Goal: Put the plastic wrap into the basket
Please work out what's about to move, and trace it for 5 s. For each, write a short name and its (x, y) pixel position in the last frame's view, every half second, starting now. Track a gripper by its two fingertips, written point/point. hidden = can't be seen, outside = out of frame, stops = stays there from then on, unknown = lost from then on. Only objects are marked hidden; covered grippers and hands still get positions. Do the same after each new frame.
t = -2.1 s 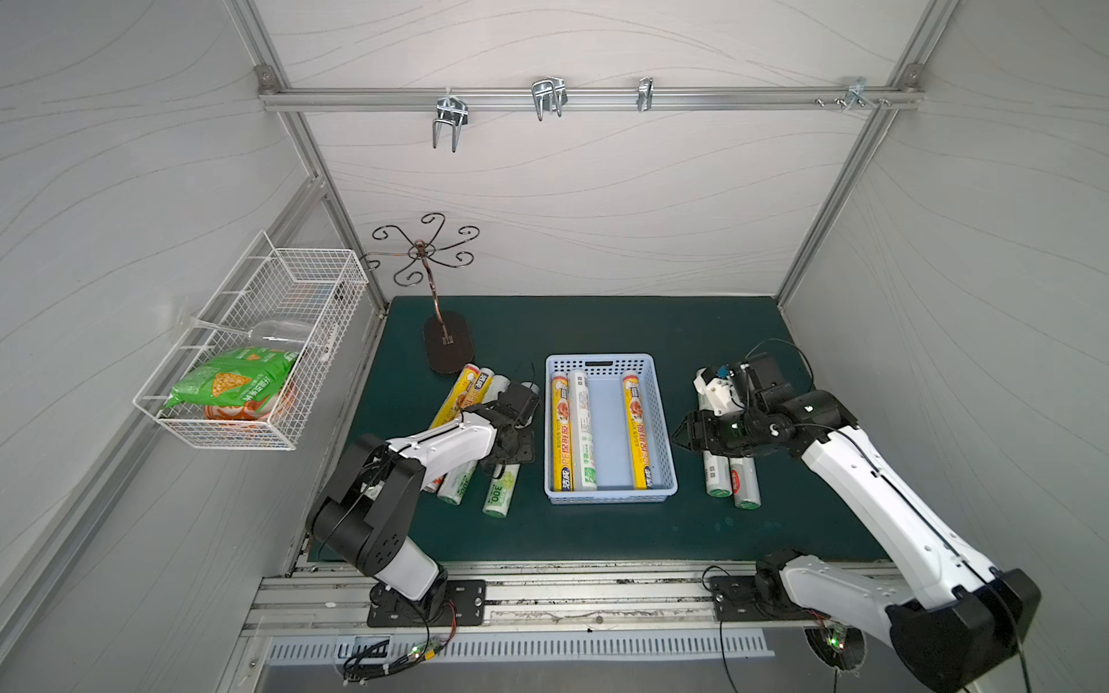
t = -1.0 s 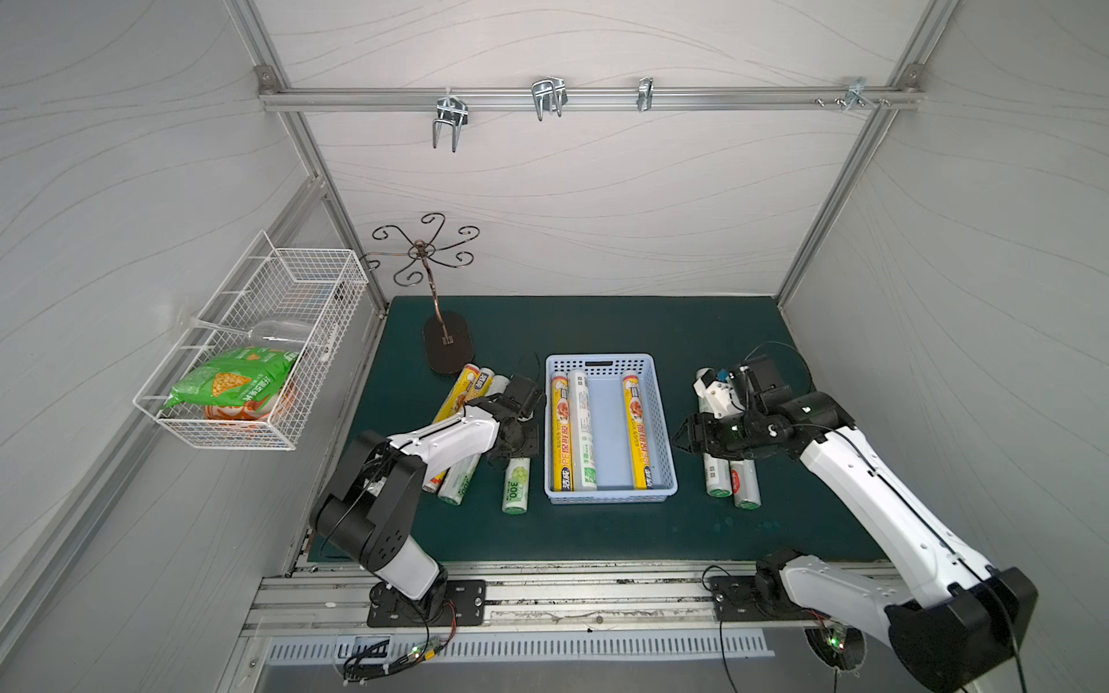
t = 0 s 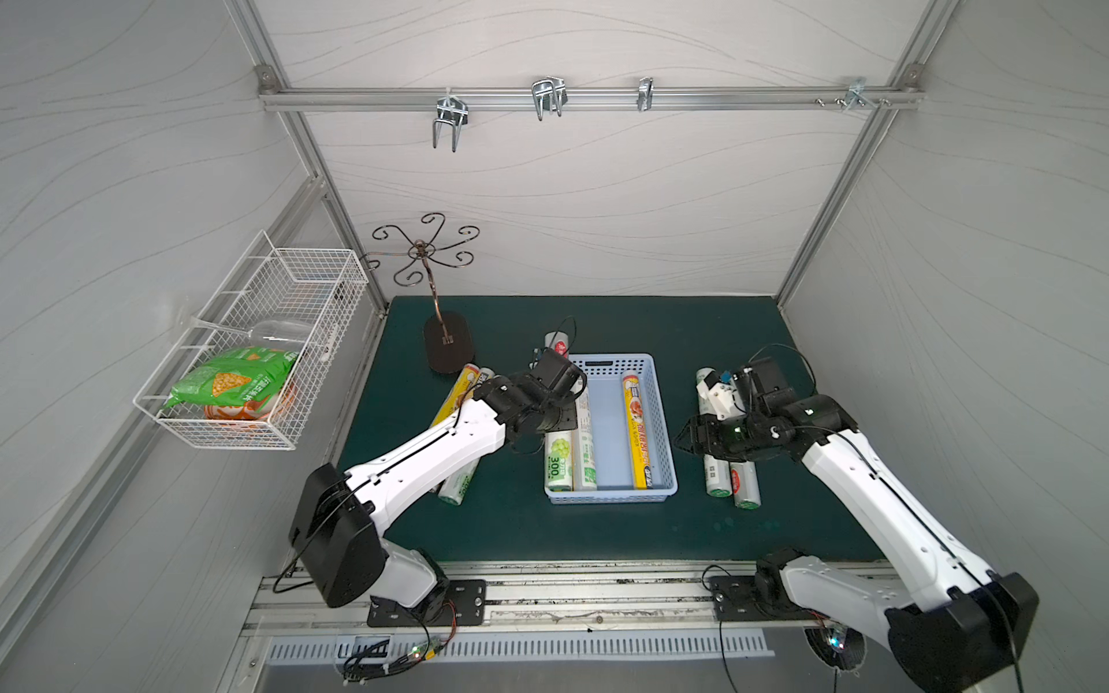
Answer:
white-green plastic wrap roll: (558, 409) (585, 414) (601, 423) (605, 426) (608, 428) (612, 428) stops
robot's left gripper: (548, 413)/(571, 410) (580, 418)/(602, 415) (594, 427)/(615, 424) (600, 432)/(621, 430) (601, 437)/(622, 434) (604, 434)/(632, 431) (606, 415)/(638, 410) (558, 402)/(604, 400) (494, 403)/(543, 399) (477, 407)/(527, 401) (479, 408)/(528, 403)
robot's right gripper: (674, 444)/(699, 448) (679, 445)/(704, 450) (680, 445)/(705, 452) (680, 444)/(707, 451) (682, 443)/(719, 457) (687, 439)/(725, 455) (690, 437)/(730, 453) (690, 426)/(729, 440) (695, 420)/(735, 433) (692, 423)/(730, 434) (691, 427)/(725, 437)

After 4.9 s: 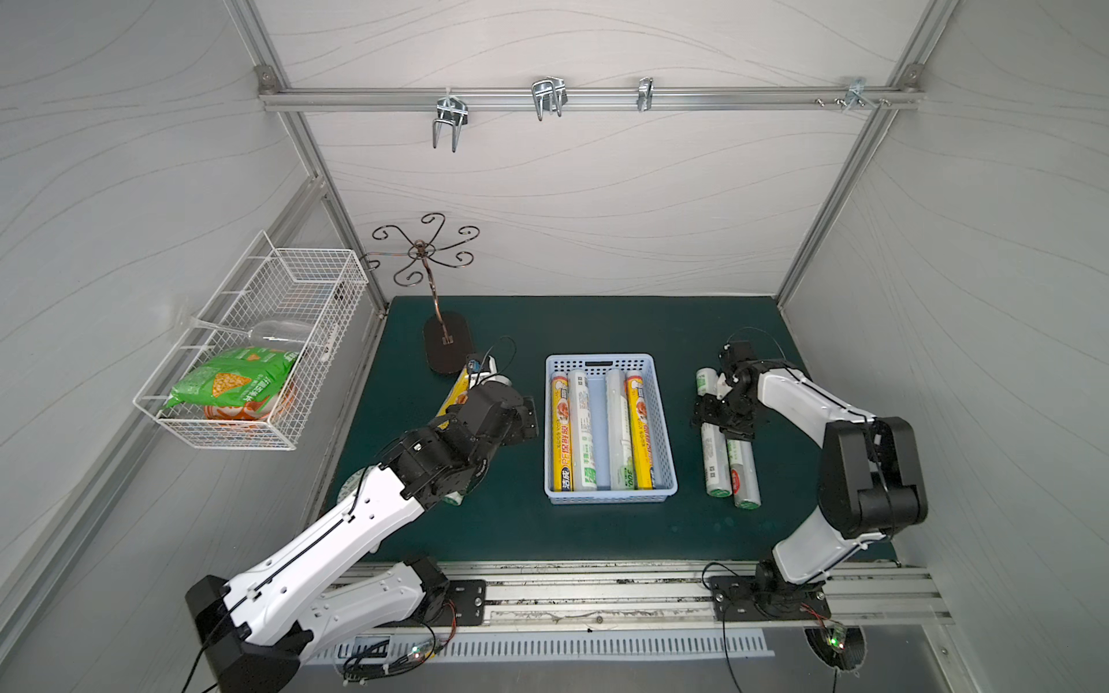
white-green plastic wrap roll: (712, 431) (707, 430) (698, 430) (698, 430) (700, 403) (681, 389) (643, 390) (615, 411) (609, 418) (603, 424) (603, 427)
robot's right gripper: (691, 426)/(725, 436) (687, 430)/(718, 439) (685, 434)/(706, 440) (685, 434)/(705, 440) (687, 407)/(707, 413) (666, 393)/(687, 399) (628, 395)/(647, 402) (600, 415)/(619, 420) (596, 427)/(616, 431) (590, 434)/(610, 437) (588, 435)/(613, 439)

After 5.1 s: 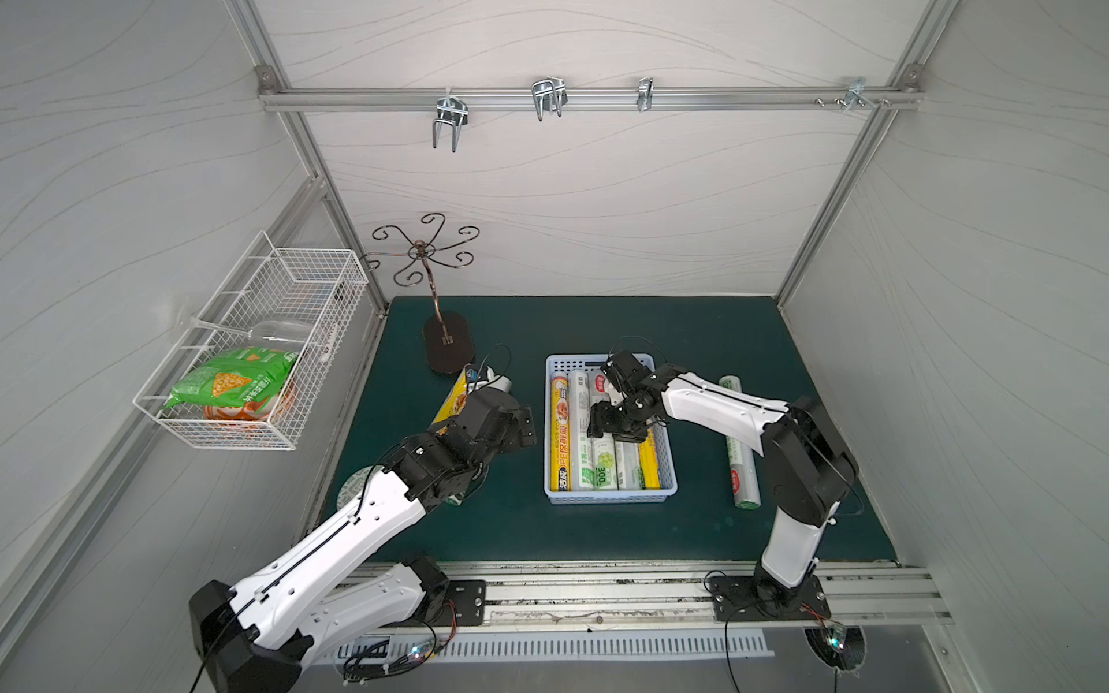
white-green plastic wrap roll: (475, 438) (475, 438) (475, 438) (475, 438) (475, 438) (475, 438) (477, 439) (483, 442) (497, 444) (504, 446) (517, 444)
robot's left gripper: (480, 420)/(527, 413) (479, 420)/(527, 413) (473, 417)/(521, 411) (460, 421)/(508, 414) (448, 431)/(493, 421) (451, 439)/(494, 428) (459, 448)/(500, 438) (469, 448)/(508, 439) (482, 448)/(514, 442) (497, 449)/(518, 446) (507, 451)/(528, 449)
robot's right gripper: (588, 435)/(614, 439) (600, 424)/(629, 425) (620, 423)/(652, 421) (650, 428)/(690, 431) (675, 430)/(713, 438) (675, 431)/(713, 439) (674, 431)/(712, 439) (672, 433)/(710, 441) stops

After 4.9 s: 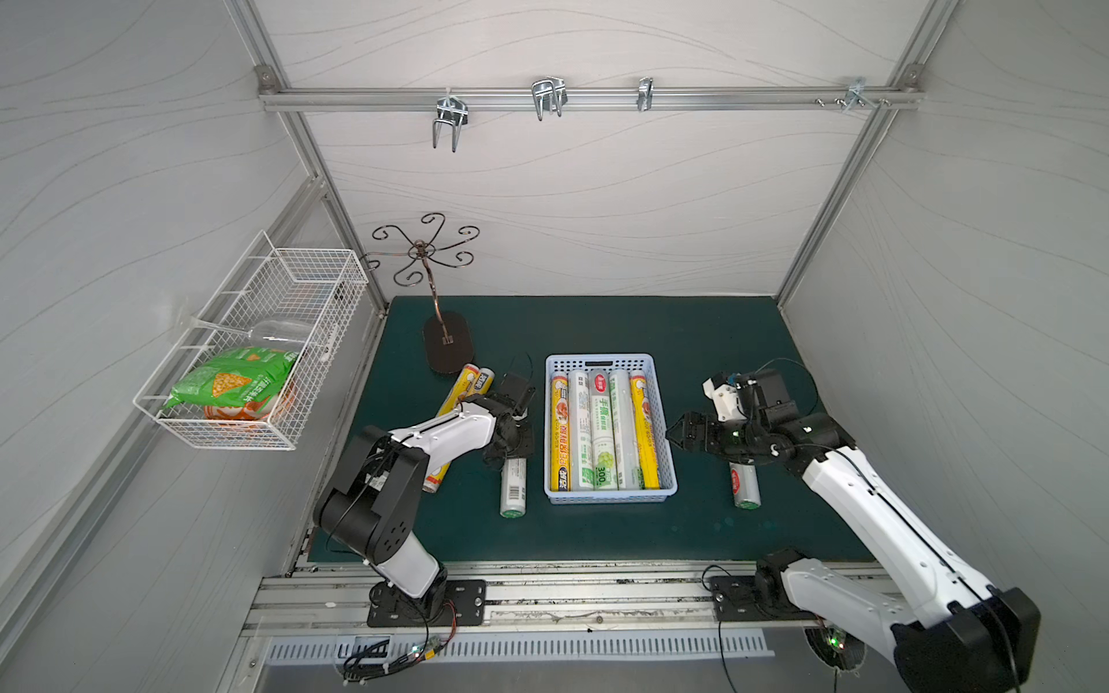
white-green plastic wrap roll: (515, 449) (532, 415) (553, 406) (569, 419) stops
robot's left gripper: (507, 451)/(528, 450) (514, 423)/(536, 421) (548, 399)/(571, 397) (563, 419)/(585, 417) (561, 425)/(582, 424) (556, 408)/(590, 407) (540, 399)/(579, 397) (498, 398)/(546, 394) (489, 400)/(538, 396) stops
robot's right gripper: (667, 435)/(703, 445) (668, 436)/(704, 445) (669, 435)/(705, 445) (670, 434)/(706, 445) (671, 435)/(708, 445) (672, 436)/(709, 446) (678, 436)/(717, 446) (700, 422)/(746, 430) (720, 423)/(765, 440) (736, 433)/(777, 458) (725, 445)/(765, 468)

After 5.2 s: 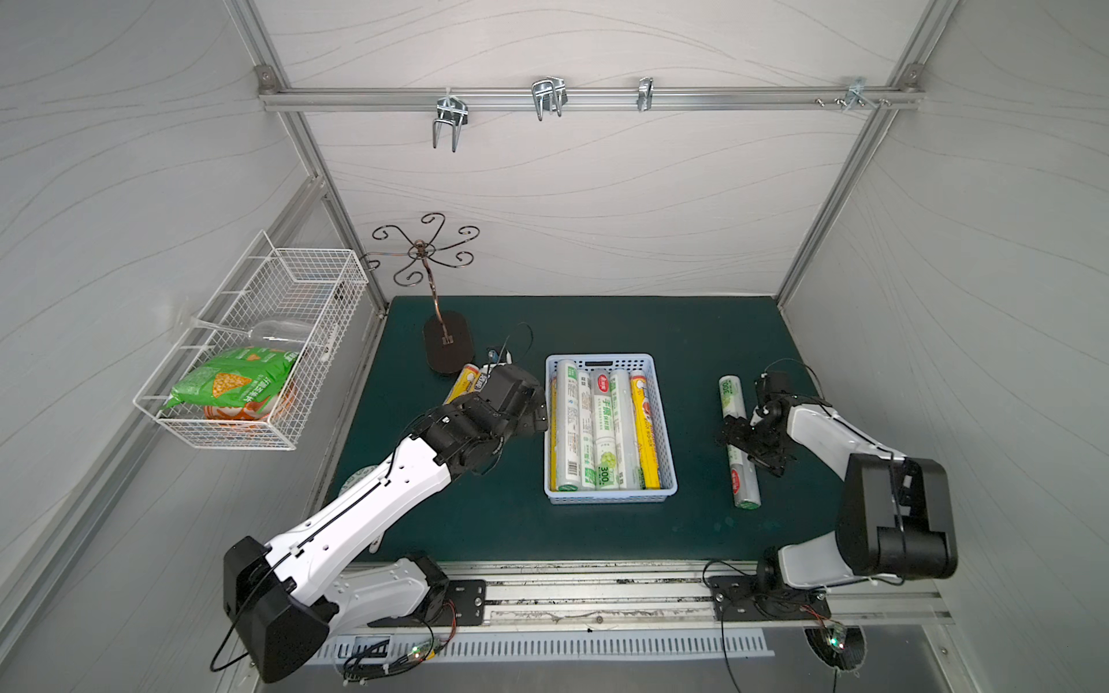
white-green plastic wrap roll: (738, 440) (728, 438) (721, 434) (717, 416) (694, 393) (664, 399) (646, 414) (642, 420) stops
robot's right gripper: (718, 445)/(757, 467) (708, 443)/(735, 459) (703, 442)/(721, 454) (703, 422)/(722, 433) (680, 395)/(700, 403) (645, 413)/(666, 418) (632, 425)/(653, 428) (627, 431)/(648, 433) (628, 431)/(656, 433) (637, 412)/(668, 414) (646, 410)/(688, 409)

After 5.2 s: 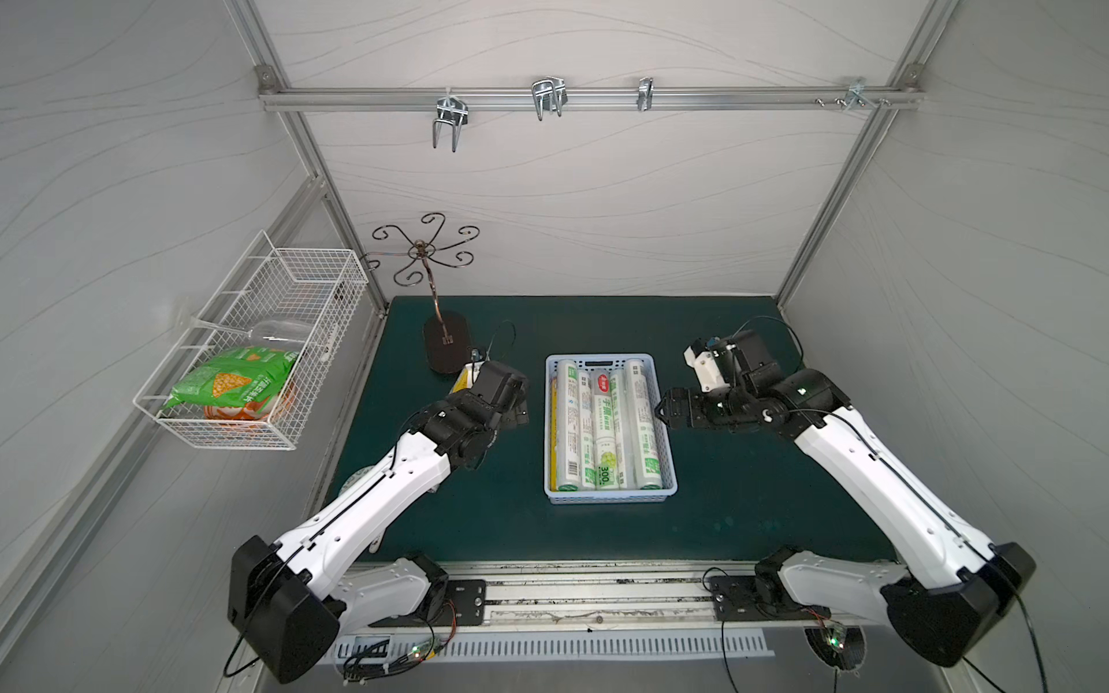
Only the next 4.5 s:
yellow plastic wrap roll: (457, 428) (457, 428) (457, 428) (457, 428) (476, 426) (490, 425) (500, 424) (502, 419) (505, 401) (552, 400)
robot's left gripper: (466, 404)/(513, 398) (445, 412)/(489, 403) (439, 431)/(481, 420) (440, 441)/(480, 428) (460, 441)/(500, 430) (476, 429)/(516, 422) (487, 430)/(511, 427) (497, 428)/(513, 425) (497, 407)/(514, 403) (547, 405)/(564, 402)
robot's right gripper: (656, 413)/(698, 413) (667, 424)/(708, 426) (669, 429)/(710, 430) (669, 429)/(710, 431) (668, 431)/(707, 434) stops

